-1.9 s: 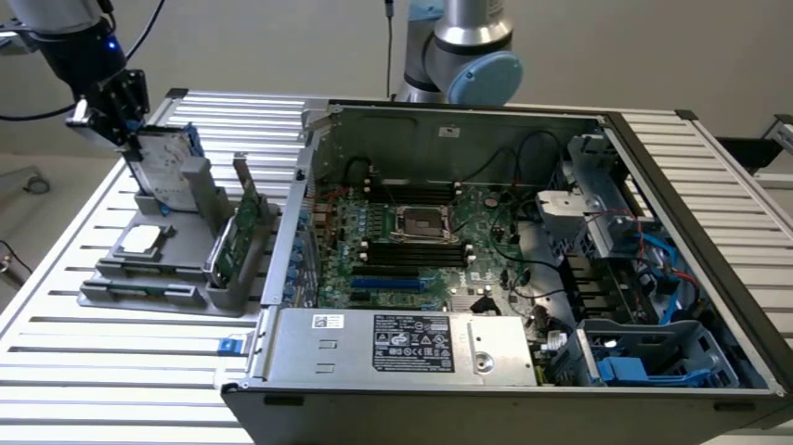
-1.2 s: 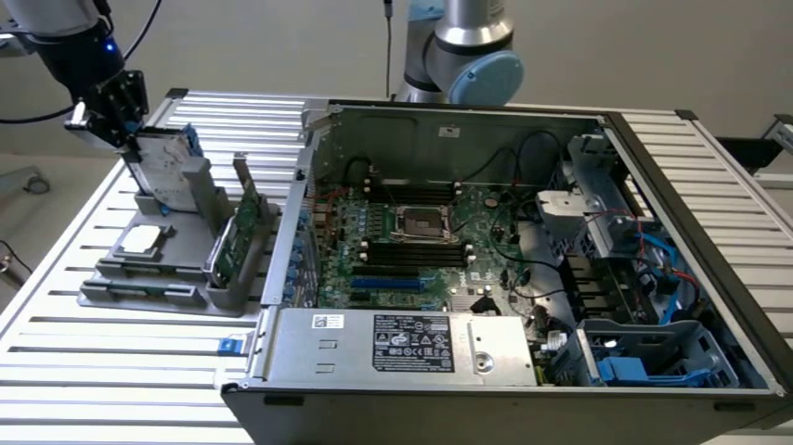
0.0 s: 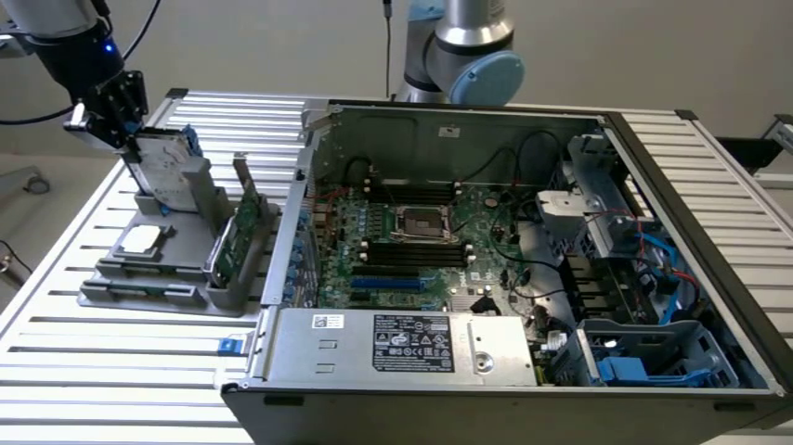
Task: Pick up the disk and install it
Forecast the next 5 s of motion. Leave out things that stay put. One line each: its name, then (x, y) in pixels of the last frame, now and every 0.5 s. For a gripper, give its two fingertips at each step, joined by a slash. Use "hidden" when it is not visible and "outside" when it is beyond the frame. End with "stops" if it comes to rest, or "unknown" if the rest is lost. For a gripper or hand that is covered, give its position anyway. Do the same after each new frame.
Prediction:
hard disk in blue caddy: (172, 173) (172, 173) (172, 173) (172, 173) (167, 163) (161, 152) (155, 137) (150, 122) (149, 107) (155, 91) (166, 74)
black robot gripper: (134, 162)/(139, 155) (134, 162)/(139, 155) (134, 162)/(139, 155) (134, 162)/(139, 155) (128, 150)/(133, 143) (121, 138)/(126, 131) (114, 123)/(119, 116) (108, 108)/(113, 100) (104, 92)/(109, 84) (109, 74)/(114, 68) (119, 56)/(124, 49)

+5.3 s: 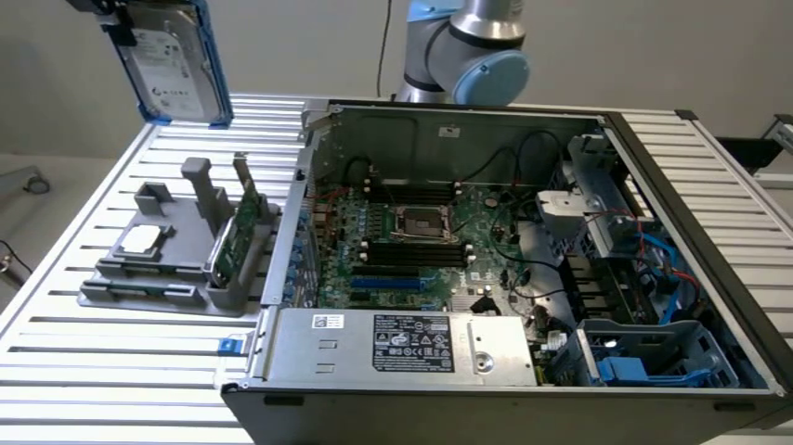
hard disk in blue caddy: (174, 64) (188, 52) (204, 43) (224, 44) (244, 45) (264, 46) (284, 46) (304, 48) (324, 50) (345, 53) (365, 56)
black robot gripper: (125, 44)/(130, 38) (139, 28)/(144, 22) (156, 19)/(161, 12) (178, 19)/(182, 13) (200, 20)/(204, 14) (222, 21)/(226, 15) (244, 22)/(247, 16) (266, 23)/(269, 17) (287, 25)/(289, 19) (308, 28)/(310, 22) (330, 31)/(331, 25)

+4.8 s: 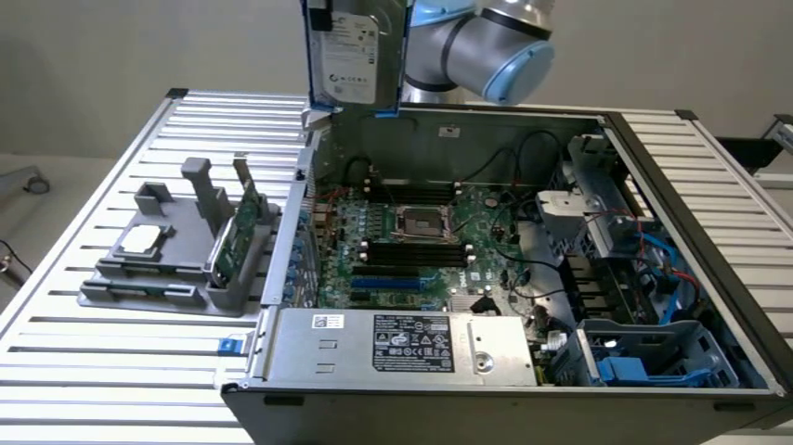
hard disk in blue caddy: (357, 54) (378, 57) (397, 62) (418, 66) (434, 70) (451, 75) (468, 79) (484, 84) (503, 91) (521, 97) (538, 104)
black robot gripper: (321, 30)/(322, 23) (343, 33)/(344, 27) (364, 37)/(365, 31) (385, 41)/(385, 35) (402, 47)/(402, 41) (419, 54)/(419, 47) (436, 60)/(436, 53) (454, 67)/(452, 59) (472, 73)/(470, 66) (491, 80)/(488, 73) (508, 87)/(506, 79)

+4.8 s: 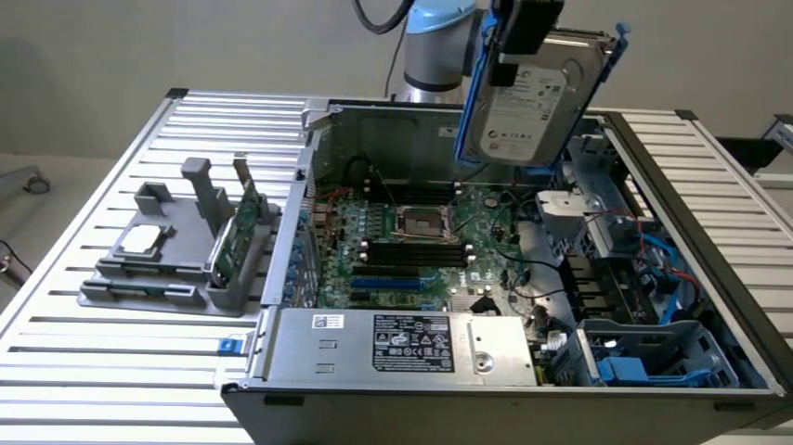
hard disk in blue caddy: (532, 101) (548, 108) (566, 115) (584, 122) (602, 130) (620, 137) (636, 142) (652, 145) (668, 148) (683, 162) (698, 175)
black robot gripper: (502, 84)/(499, 77) (518, 91)/(515, 83) (534, 99)/(531, 90) (551, 106)/(548, 98) (570, 115)/(566, 107) (588, 123)/(584, 115) (602, 127)/(598, 118) (619, 129)/(614, 121) (637, 131)/(632, 122) (656, 146)/(650, 136) (675, 160)/(668, 150)

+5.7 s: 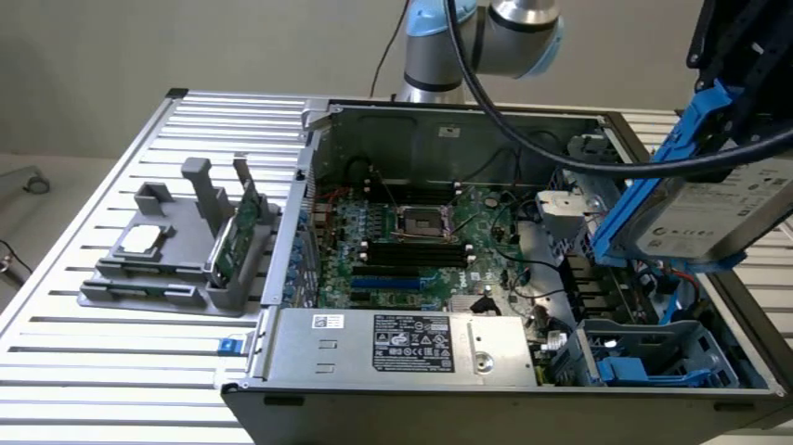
hard disk in blue caddy: (720, 194) (723, 207) (727, 219) (731, 232) (732, 244) (727, 252) (722, 259) (716, 267) (718, 273) (719, 278) (720, 281)
black robot gripper: (701, 180)/(694, 169) (707, 195)/(699, 183) (712, 210)/(704, 197) (717, 224)/(710, 211) (720, 238)/(713, 224) (715, 247)/(707, 233) (709, 256)/(702, 242) (704, 265)/(696, 251) (707, 271)/(699, 258) (710, 278)/(702, 264) (711, 283)/(704, 269)

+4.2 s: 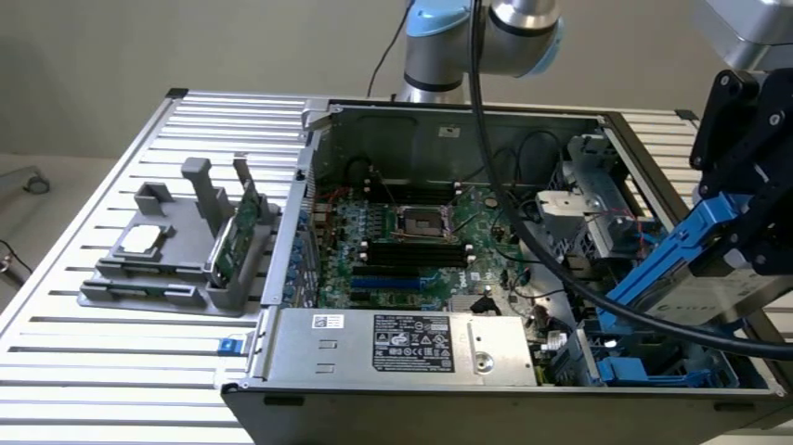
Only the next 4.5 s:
hard disk in blue caddy: (719, 276) (719, 279) (719, 281) (718, 283) (717, 284) (715, 286) (713, 287) (710, 287) (706, 288) (703, 288)
black robot gripper: (709, 274)/(701, 261) (710, 280)/(703, 266) (711, 284)/(703, 270) (710, 286)/(702, 272) (709, 288)/(701, 274) (708, 290)/(700, 276) (706, 290)/(698, 277) (703, 290)/(696, 277) stops

